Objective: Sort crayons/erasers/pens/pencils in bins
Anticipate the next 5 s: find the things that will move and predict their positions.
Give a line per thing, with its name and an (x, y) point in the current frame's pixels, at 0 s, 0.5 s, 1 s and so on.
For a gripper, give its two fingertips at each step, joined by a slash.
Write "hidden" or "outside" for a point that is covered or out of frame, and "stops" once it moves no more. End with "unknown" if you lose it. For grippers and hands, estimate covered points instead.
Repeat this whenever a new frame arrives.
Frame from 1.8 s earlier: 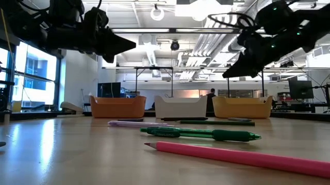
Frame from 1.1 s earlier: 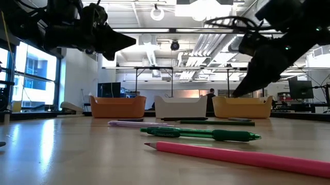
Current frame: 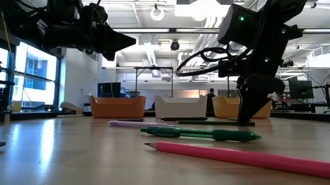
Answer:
dark green pencil: (214, 123) (201, 106) (179, 80) (180, 82) (181, 100) hidden hidden hidden hidden hidden hidden
robot's left gripper: (136, 42)/(136, 42) (136, 42)/(136, 42) (136, 42)/(136, 42) (136, 41)/(136, 41) (136, 41)/(136, 41) (136, 41)/(136, 41) (136, 41)/(136, 41) (136, 41)/(136, 41) (136, 41)/(136, 41) (136, 49)/(136, 49) (126, 80)/(127, 80)
robot's right gripper: (243, 129)/(242, 129) (224, 111)/(224, 111) (195, 90)/(195, 90) (190, 86)/(190, 86) (192, 100)/(192, 99) (195, 101)/(195, 101) (193, 107)/(193, 107) (192, 107)/(194, 107) (180, 80)/(180, 80) (190, 56)/(190, 56) (198, 55)/(198, 55)

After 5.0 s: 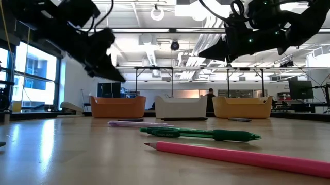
dark crayon: (130, 120) (130, 120) (131, 120) (133, 120) (136, 116) (150, 87) (162, 47) (162, 42) (162, 37) (165, 34) (181, 40)
robot's left gripper: (126, 80)/(127, 80) (127, 110)/(129, 110) (124, 119)/(126, 120) (124, 123)/(124, 123) (126, 117)/(126, 117) (144, 90)/(144, 90) (157, 48)/(157, 47) (158, 39)/(158, 38) (158, 38)/(158, 37) (158, 41)/(157, 37) (156, 54)/(157, 50)
robot's right gripper: (198, 55)/(198, 55) (198, 54)/(198, 54) (198, 51)/(198, 51) (197, 49)/(197, 49) (199, 58)/(199, 58) (194, 73)/(195, 77) (186, 40)/(184, 50) (166, 18)/(165, 31) (165, 26)/(165, 27) (165, 26)/(165, 26) (176, 30)/(176, 31)

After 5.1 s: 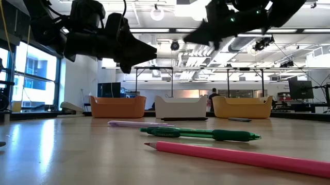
dark crayon: (185, 41) (228, 79) (228, 101) (228, 102) hidden hidden hidden hidden hidden hidden hidden
robot's left gripper: (156, 55)/(157, 51) (156, 55)/(157, 52) (156, 55)/(157, 52) (156, 55)/(157, 52) (156, 55)/(157, 52) (156, 55)/(156, 52) (156, 56)/(156, 55) (125, 60)/(125, 60) (118, 95)/(117, 95) (143, 112)/(138, 114) (139, 130)/(136, 131)
robot's right gripper: (185, 41)/(185, 41) (227, 79)/(228, 80) (225, 100)/(225, 100) (225, 101)/(228, 101) (229, 100)/(236, 101) (229, 97)/(232, 97) (218, 81)/(218, 81) (219, 72)/(219, 72) stops

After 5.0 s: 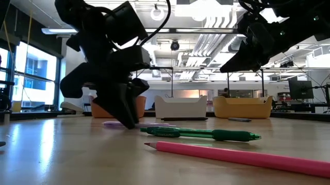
light purple pen: (139, 124) (137, 97) (130, 80) (123, 90) hidden hidden hidden hidden hidden hidden hidden
robot's left gripper: (139, 130)/(136, 131) (138, 97)/(138, 98) (127, 61)/(127, 61) (125, 91)/(125, 91) (122, 102)/(122, 102) (120, 104)/(120, 104) (120, 103)/(121, 104) (124, 91)/(125, 92) (131, 70)/(131, 70) (135, 52)/(135, 52) (133, 41)/(133, 41)
robot's right gripper: (220, 71)/(220, 71) (220, 71)/(220, 71) (220, 72)/(220, 72) (220, 72)/(220, 72) (220, 72)/(220, 72) (220, 72)/(220, 72) (220, 72)/(220, 72) (221, 72)/(221, 72) (222, 74)/(222, 74) (220, 70)/(220, 70) (220, 57)/(220, 57)

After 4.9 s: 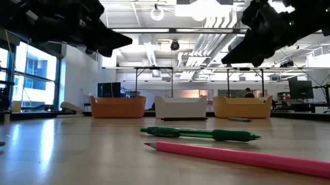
yellow pencil: hidden hidden hidden hidden hidden hidden hidden (7, 24) (25, 19) (33, 25) (15, 113)
robot's left gripper: (134, 43)/(134, 43) (122, 55)/(122, 55) (61, 38)/(61, 38) outside outside outside outside (49, 40)/(49, 40) outside outside outside
robot's right gripper: (221, 61)/(221, 61) (214, 59)/(214, 59) (218, 56)/(218, 56) (221, 43)/(221, 43) (221, 43)/(221, 43) (221, 43)/(221, 43) (221, 43)/(221, 43) (216, 44)/(216, 44) (182, 37)/(181, 38) (110, 14)/(112, 29) outside

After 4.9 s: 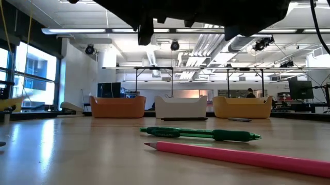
yellow pencil: (7, 104) (44, 145) (52, 167) (52, 170) (51, 172) (49, 162) (46, 130) (41, 92) (40, 91) (39, 93) (51, 149)
gray crayon: (2, 144) (2, 144) (2, 144) (2, 144) (2, 144) (6, 144) (6, 141) (4, 137) (3, 135) stops
robot's left gripper: outside outside (51, 24)/(51, 24) (20, 44)/(20, 44) (1, 57)/outside outside outside outside outside outside outside
robot's right gripper: outside (94, 46)/(95, 50) (93, 40)/(95, 47) (101, 143)/(102, 136) outside (79, 162)/(80, 161) (70, 131)/(70, 131) (67, 93)/(67, 93) (64, 91)/(64, 91) (61, 88)/(62, 88) (60, 90)/(67, 90)

